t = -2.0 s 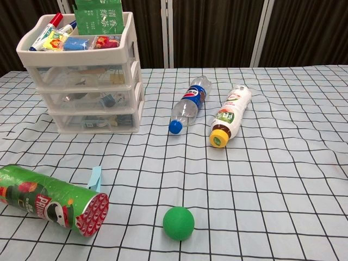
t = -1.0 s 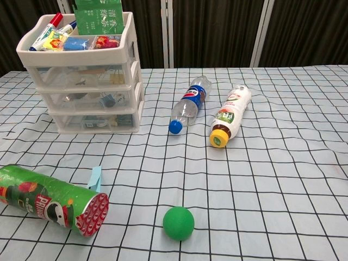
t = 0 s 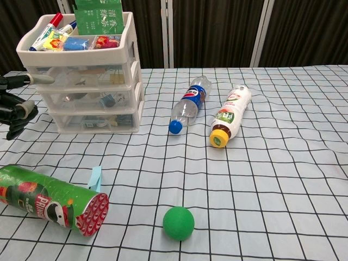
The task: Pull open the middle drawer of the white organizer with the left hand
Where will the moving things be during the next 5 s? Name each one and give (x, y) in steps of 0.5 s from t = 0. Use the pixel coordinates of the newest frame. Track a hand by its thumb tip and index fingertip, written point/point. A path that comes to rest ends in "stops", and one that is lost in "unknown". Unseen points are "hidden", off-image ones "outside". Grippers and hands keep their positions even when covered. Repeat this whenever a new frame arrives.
clear plastic drawer: (83, 73) (83, 73) (86, 72) (87, 71) (89, 71) (89, 72) (89, 76) stops
small white ball: (75, 77) (75, 77) (77, 77) (78, 76) (81, 76) (82, 78) (82, 83) stops
left robot hand: (33, 102)/(54, 80) (58, 101)/(75, 82) (77, 101)/(91, 84) (86, 100)/(98, 82) (90, 98)/(103, 81) (94, 101)/(107, 82) (92, 106)/(109, 87) (89, 110)/(109, 90) (67, 101)/(93, 73) (39, 93)/(66, 65) (33, 91)/(58, 68)

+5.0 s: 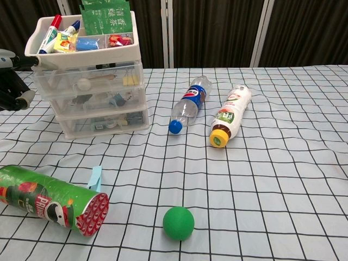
clear plastic drawer: (89, 78) (90, 83) (93, 89) (96, 96) (97, 99) (95, 101) stops
small white ball: (83, 85) (83, 90) (86, 97) (88, 106) (90, 109) (90, 112) stops
left robot hand: (33, 91)/(58, 68) (39, 93)/(64, 90) (40, 95)/(67, 96) (41, 102)/(71, 105) (40, 104)/(72, 106) (36, 106)/(68, 100) (18, 107)/(55, 69) (31, 80)/(67, 41) (55, 80)/(76, 55) (68, 89)/(84, 68) (69, 95)/(90, 76)

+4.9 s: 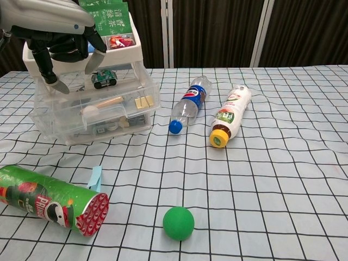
small white ball: (90, 113) (90, 113) (90, 113) (90, 113) (90, 113) (91, 114) (91, 102) (79, 80) (40, 44) hidden hidden
left robot hand: (69, 92)/(87, 73) (69, 105)/(102, 86) (73, 112)/(103, 96) (76, 118)/(104, 101) (78, 121)/(103, 106) (81, 125)/(102, 110) (83, 110)/(101, 101) (73, 89)/(89, 79) (35, 55)/(51, 42) outside outside

